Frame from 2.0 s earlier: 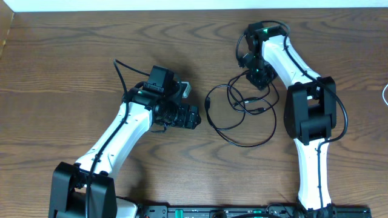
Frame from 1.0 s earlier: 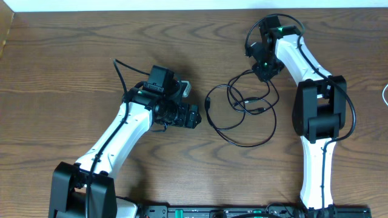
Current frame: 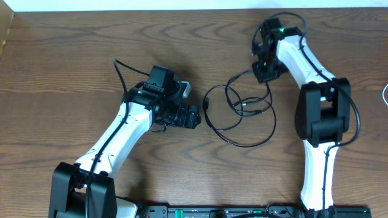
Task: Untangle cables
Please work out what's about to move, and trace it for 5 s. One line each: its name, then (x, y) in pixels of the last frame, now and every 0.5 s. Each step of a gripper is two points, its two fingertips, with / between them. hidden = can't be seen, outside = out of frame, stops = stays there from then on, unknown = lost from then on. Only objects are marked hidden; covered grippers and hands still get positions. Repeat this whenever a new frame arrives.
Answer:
black USB cable: (249, 94) (262, 64) (309, 64) (360, 81) (383, 96) hidden hidden hidden hidden hidden hidden
robot's left gripper: (178, 117)/(200, 120) (178, 117)/(200, 120) (178, 117)/(200, 120) (177, 118)/(199, 122) (176, 121)/(199, 124) (176, 121)/(199, 124) (177, 119)/(199, 122) (191, 117)/(210, 118) (167, 121)/(188, 120) stops
robot's right gripper: (264, 77)/(264, 77) (285, 6)/(285, 6) outside outside outside outside outside (290, 58)/(316, 65) (241, 97)/(261, 83) (235, 109)/(253, 93) (244, 103)/(266, 88)

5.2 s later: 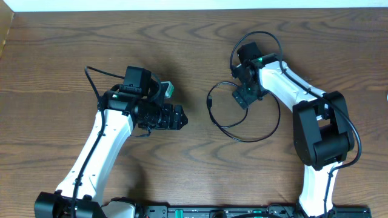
black looped cable: (243, 112) (245, 112) (247, 111) (246, 112) (244, 114) (254, 95) (296, 56) (346, 51) hidden hidden hidden
robot's right gripper: (242, 103)/(261, 90) (246, 100)/(267, 86) (252, 101)/(271, 90) (252, 103)/(265, 96) (259, 98)/(259, 98) (267, 78)/(267, 78) (360, 15)/(360, 15) outside outside outside outside

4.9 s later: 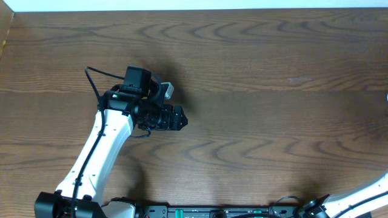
black looped cable: hidden (387, 114) (384, 130) stops
robot's left gripper: (165, 121)/(186, 122) (165, 121)/(186, 122) (166, 119)/(185, 120) (147, 109)/(170, 113) (112, 128)/(145, 133) stops
robot's right gripper: outside outside outside (383, 49)/outside (332, 118)/(381, 103) outside outside/(387, 217) (324, 164)/(377, 149) outside (370, 177)/outside (330, 116)/(383, 118)

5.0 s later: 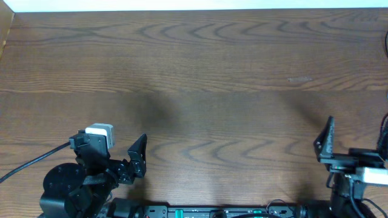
robot's left gripper: (111, 131)/(145, 135) (111, 131)/(145, 135) (111, 131)/(145, 136) (102, 156)/(140, 163) (83, 180)/(120, 178) (105, 118)/(140, 123) (103, 112)/(138, 116) (117, 122)/(148, 123) stops
robot's right gripper: (331, 116)/(385, 118) (306, 113)/(347, 113) (296, 122)/(331, 121) stops

